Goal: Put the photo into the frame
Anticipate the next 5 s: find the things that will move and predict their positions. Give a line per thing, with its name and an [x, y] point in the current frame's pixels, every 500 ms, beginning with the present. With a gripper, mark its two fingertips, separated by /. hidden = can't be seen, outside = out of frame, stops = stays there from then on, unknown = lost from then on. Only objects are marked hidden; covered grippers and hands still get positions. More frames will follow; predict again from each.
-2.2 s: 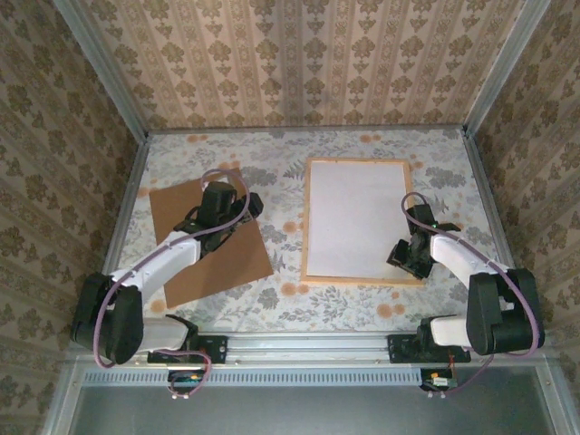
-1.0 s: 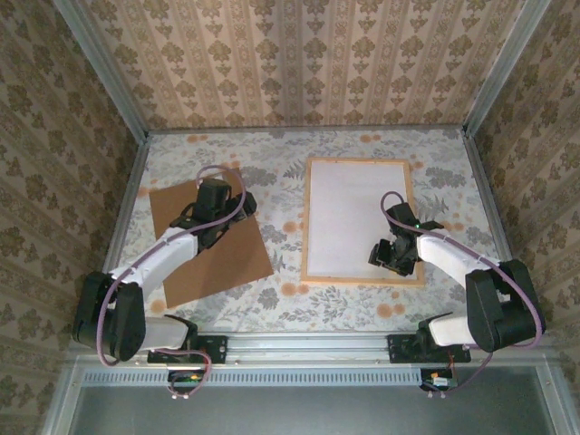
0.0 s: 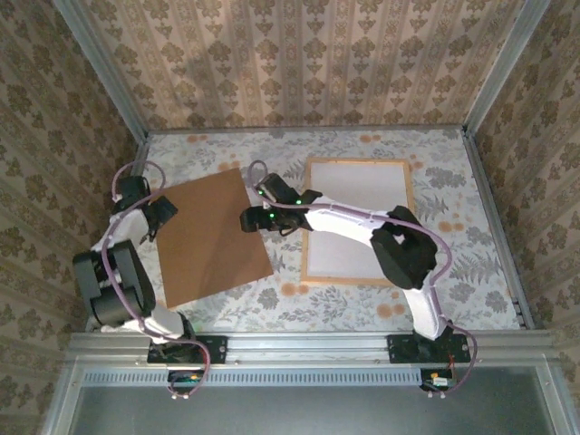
brown backing board: [208, 233] [207, 233] [215, 231] [252, 223] stops
wooden picture frame: [360, 218] [360, 218] [360, 218] [362, 218] [362, 218] [364, 217] [364, 217] [372, 217] [378, 217] stops
white photo sheet: [360, 218] [360, 218] [360, 218] [362, 218] [362, 218] [364, 217] [364, 217] [372, 217] [378, 217] stops
robot's left gripper: [145, 230]/[167, 211] [147, 241]/[170, 222] [155, 240]/[174, 222] [198, 227]/[215, 210] [195, 218]/[216, 206] [197, 215]/[219, 203] [197, 215]/[219, 204] [198, 215]/[221, 204] [204, 218]/[226, 208] stops
robot's right gripper: [247, 223]/[269, 221] [238, 224]/[262, 224] [234, 221]/[255, 224] [262, 210]/[280, 217] [277, 211]/[298, 215] [294, 212]/[314, 214] [286, 216]/[305, 217] [299, 218]/[319, 218] [288, 216]/[310, 218] [286, 211]/[305, 216] [284, 209]/[301, 215]

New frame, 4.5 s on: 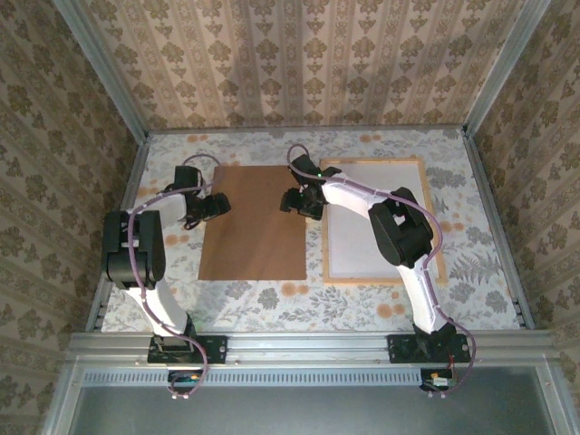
brown backing board: [256, 221] [254, 220] [251, 217] [248, 210] [246, 207] [249, 207] [248, 207] [245, 208] [242, 208] [312, 176] [382, 144]
robot's left gripper: [205, 218]/[226, 209] [204, 218]/[224, 208] [204, 218]/[224, 207] [204, 218]/[223, 206] [207, 221]/[224, 207] [209, 223]/[226, 209] [205, 219]/[223, 206] [204, 222]/[221, 208] [203, 220]/[220, 206] [198, 215]/[215, 199] [233, 197]/[256, 190]
robot's right gripper: [286, 211]/[305, 216] [284, 209]/[301, 215] [287, 204]/[300, 209] [280, 187]/[291, 191] [273, 179]/[283, 186] [279, 183]/[283, 185] [279, 183]/[279, 183] [275, 187]/[276, 187] [268, 189]/[273, 191] [273, 186]/[274, 186] [407, 139]/[408, 139]

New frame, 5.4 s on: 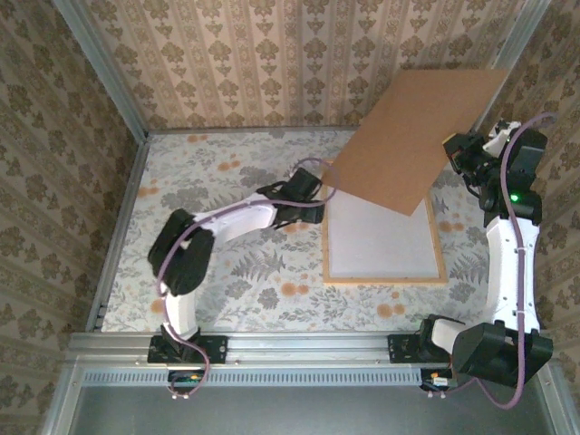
brown backing board: [411, 139] [422, 138] [422, 138] [392, 145] [356, 156] [331, 213] [327, 216] [326, 214] [325, 212] [323, 212] [320, 213]
wooden picture frame: [378, 217] [378, 217] [378, 217] [349, 221] [325, 223] [325, 223] [325, 223] [323, 222] [321, 221] stops
white photo sheet: [378, 217] [378, 217] [378, 217] [349, 221] [325, 223] [325, 223] [325, 223] [323, 222] [321, 221] stops
robot's left gripper: [293, 208]/[316, 211] [312, 214]/[327, 218] [314, 214]/[327, 217] [299, 214]/[310, 215] [250, 207]/[263, 205] [225, 196]/[241, 191] [226, 196]/[243, 191] [226, 196]/[243, 192] [227, 197]/[244, 192] [228, 198]/[245, 193] [241, 209]/[259, 204]
robot's right gripper: [446, 141]/[446, 141] [453, 142]/[453, 142] [453, 141]/[453, 142] [445, 141]/[445, 142] [396, 151]/[396, 151] [369, 198]/[369, 198] [362, 200]/[362, 200] [363, 193]/[363, 193] [362, 197]/[362, 197] [356, 203]/[357, 205] [352, 213]/[356, 216]

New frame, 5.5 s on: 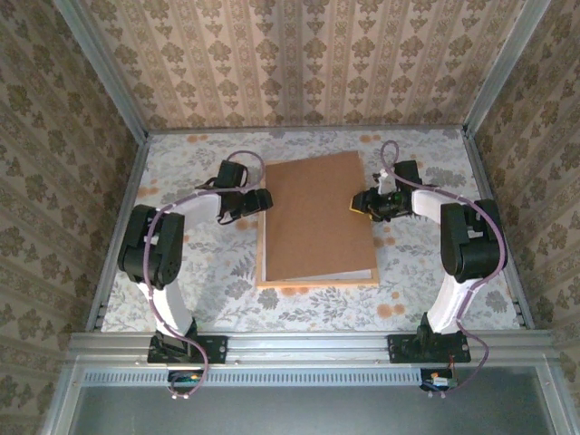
robot's left gripper: [249, 210]/[268, 203] [255, 212]/[274, 205] [256, 211]/[276, 204] [253, 211]/[273, 204] [253, 206]/[272, 200] [252, 204]/[271, 198] [251, 205]/[270, 199] [254, 203]/[272, 196] [251, 198]/[270, 192] [247, 191]/[268, 188] [256, 171]/[277, 171]
robot's right gripper: [349, 207]/[356, 212] [343, 211]/[354, 217] [341, 215]/[359, 220] [348, 213]/[368, 217] [359, 193]/[374, 197] [362, 184]/[373, 187] [359, 187]/[371, 189] [353, 189]/[368, 193] [356, 182]/[375, 188] [346, 206]/[370, 208] [351, 221]/[376, 222]

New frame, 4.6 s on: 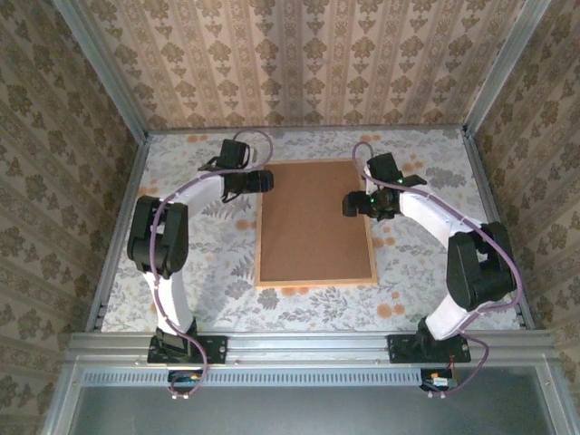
robot's left gripper: [249, 185]/[269, 183] [255, 175]/[275, 175] [251, 186]/[272, 184] [251, 188]/[272, 186] [250, 192]/[271, 190] [247, 192]/[267, 189] [249, 190]/[268, 186] [252, 210]/[271, 203] [257, 223]/[275, 215] [278, 267]/[298, 263] [248, 218]/[268, 215]
robot's right gripper: [348, 210]/[373, 211] [356, 237]/[381, 239] [371, 269]/[391, 272] [372, 273]/[391, 275] [371, 271]/[390, 274] [370, 257]/[389, 259] [358, 237]/[382, 242] [346, 224]/[372, 232] [343, 211]/[366, 219] [335, 187]/[356, 191] [355, 181]/[381, 188]

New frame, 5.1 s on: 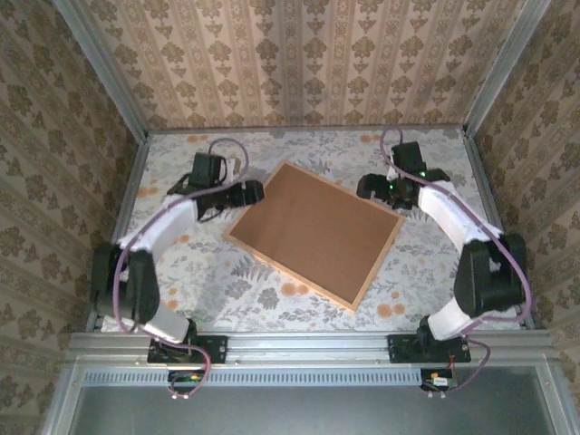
robot's left gripper: [240, 199]/[261, 194] [255, 177]/[275, 177] [259, 190]/[278, 191] [259, 195]/[278, 196] [261, 196]/[279, 196] [258, 195]/[278, 195] [250, 195]/[272, 196] [236, 197]/[258, 193] [227, 204]/[251, 200] [226, 253]/[250, 245] [241, 253]/[262, 240]
robot's right gripper: [363, 191]/[390, 198] [377, 224]/[405, 234] [370, 225]/[397, 237] [369, 224]/[394, 238] [368, 223]/[392, 239] [367, 223]/[392, 238] [373, 221]/[400, 232] [375, 231]/[399, 241] [388, 212]/[410, 222] [362, 188]/[387, 195] [355, 201]/[378, 207]

